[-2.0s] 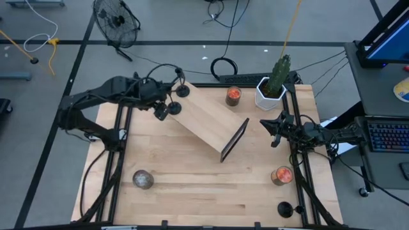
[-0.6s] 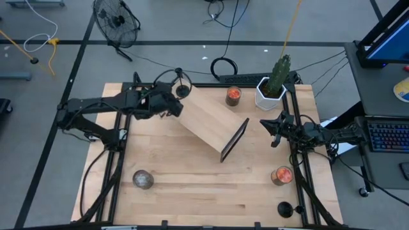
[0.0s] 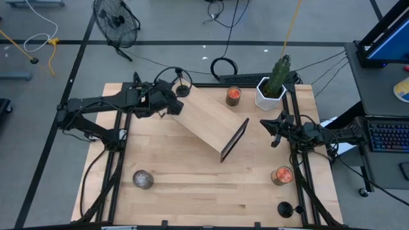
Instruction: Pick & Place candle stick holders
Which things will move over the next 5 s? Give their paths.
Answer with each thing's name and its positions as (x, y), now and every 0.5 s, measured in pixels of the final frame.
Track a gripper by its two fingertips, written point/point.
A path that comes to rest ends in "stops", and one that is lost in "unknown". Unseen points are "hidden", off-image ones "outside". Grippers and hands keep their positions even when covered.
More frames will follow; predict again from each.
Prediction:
short black candlestick holder: (171, 98) (171, 97) (171, 94) (170, 91) (169, 90) (168, 92) (169, 93) (170, 94) stops
robot's left gripper: (168, 89)/(175, 93) (170, 88)/(172, 90) (169, 81)/(171, 82) (165, 79)/(167, 80) (164, 80)/(166, 80) (162, 83)/(165, 83) (163, 84)/(166, 84) (165, 85)/(168, 86) (165, 86)/(168, 86) (167, 88)/(170, 88) (168, 88)/(171, 88)

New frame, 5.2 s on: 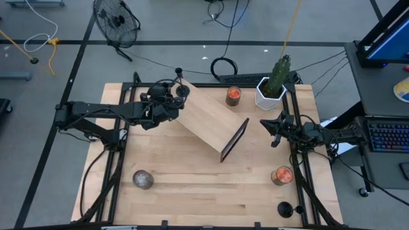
robot's left gripper: (168, 88)/(171, 88) (168, 88)/(171, 88) (167, 87)/(170, 88) (167, 87)/(170, 88) (167, 87)/(170, 88) (165, 88)/(174, 88) (161, 87)/(177, 90) (155, 84)/(172, 90) (169, 109)/(178, 121) (173, 129)/(177, 143) (173, 131)/(177, 143)

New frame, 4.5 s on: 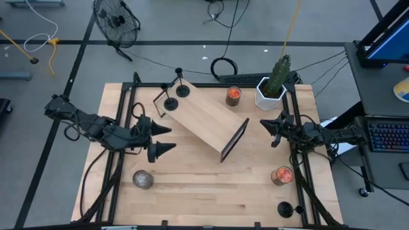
robot's left gripper: (173, 129)/(177, 143) (173, 131)/(177, 143) (163, 127)/(171, 141) (161, 140)/(168, 153) (162, 143)/(169, 156) (161, 140)/(169, 153) stops
robot's right gripper: (261, 120)/(261, 120) (261, 120)/(261, 120) (265, 124)/(265, 124) (262, 127)/(262, 126) (259, 146)/(259, 146) (280, 186)/(280, 186) (302, 208)/(302, 208) (309, 208)/(309, 208) (312, 211)/(312, 211) (311, 213)/(312, 213) (305, 210)/(310, 206)

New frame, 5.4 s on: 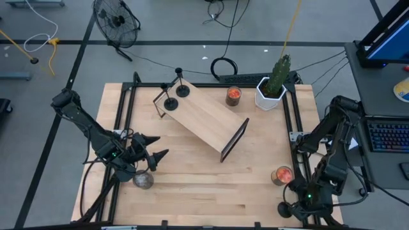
tall black candlestick holder: (290, 210) (290, 210) (290, 210) (290, 210) (288, 209) (287, 209) (283, 209) (281, 210) (284, 215) (286, 218) (287, 218)
robot's left gripper: (161, 138)/(169, 150) (161, 138)/(169, 150) (161, 137)/(169, 150) (161, 137)/(169, 149) (161, 137)/(169, 149) (161, 136)/(170, 148) (163, 135)/(171, 146) (164, 137)/(173, 148) (165, 135)/(174, 146) (167, 131)/(176, 142) (167, 132)/(176, 142)
robot's right gripper: (303, 217)/(308, 213) (305, 219)/(310, 215) (301, 210)/(306, 206) (297, 211)/(302, 207) (298, 210)/(300, 208) (299, 210)/(299, 210) (280, 205)/(280, 205) (273, 199)/(274, 199) (285, 206)/(285, 206) (298, 212)/(298, 212) (296, 212)/(296, 212)

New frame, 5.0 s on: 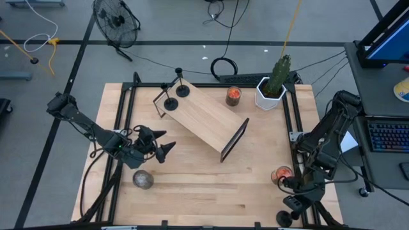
tall black candlestick holder: (287, 218) (287, 216) (286, 215) (268, 209) (247, 195) (222, 170) (210, 147) (209, 130) (211, 126) (213, 126) (215, 125)
robot's left gripper: (167, 132)/(176, 142) (168, 132)/(176, 143) (168, 132)/(176, 142) (168, 132)/(176, 142) (170, 132)/(178, 142) (171, 130)/(179, 139) (175, 127)/(181, 140) (179, 120)/(186, 133) (195, 109)/(207, 126) (213, 111)/(225, 128) (222, 113)/(233, 130)
robot's right gripper: (296, 212)/(296, 212) (294, 212)/(296, 210) (294, 210)/(295, 209) (284, 205)/(284, 205) (255, 187)/(255, 186) (238, 162)/(238, 162) (224, 144)/(224, 143) (225, 125)/(225, 124) (227, 122)/(227, 121) stops

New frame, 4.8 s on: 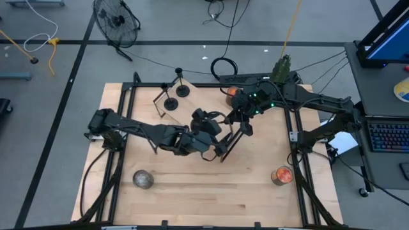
tall black candlestick holder: (214, 125) (216, 125) (215, 126) (213, 130) (210, 136) (211, 137) (211, 137) (211, 137) (209, 133) (203, 123) (195, 116)
robot's left gripper: (220, 113)/(232, 130) (222, 110)/(234, 127) (219, 108)/(232, 123) (221, 112)/(233, 128) (223, 118)/(231, 130) (225, 129)/(226, 130) (225, 130)/(225, 130) (225, 126)/(225, 126) (223, 124)/(223, 125) (217, 118)/(217, 119) (204, 92)/(204, 93)
robot's right gripper: (226, 119)/(226, 119) (226, 123)/(226, 122) (224, 123)/(224, 123) (223, 127)/(223, 126) (220, 129)/(220, 129) (221, 129)/(221, 129) (221, 129)/(221, 128) (220, 128)/(219, 126) (221, 125)/(221, 120) (232, 114)/(231, 108) (240, 106)/(240, 106)

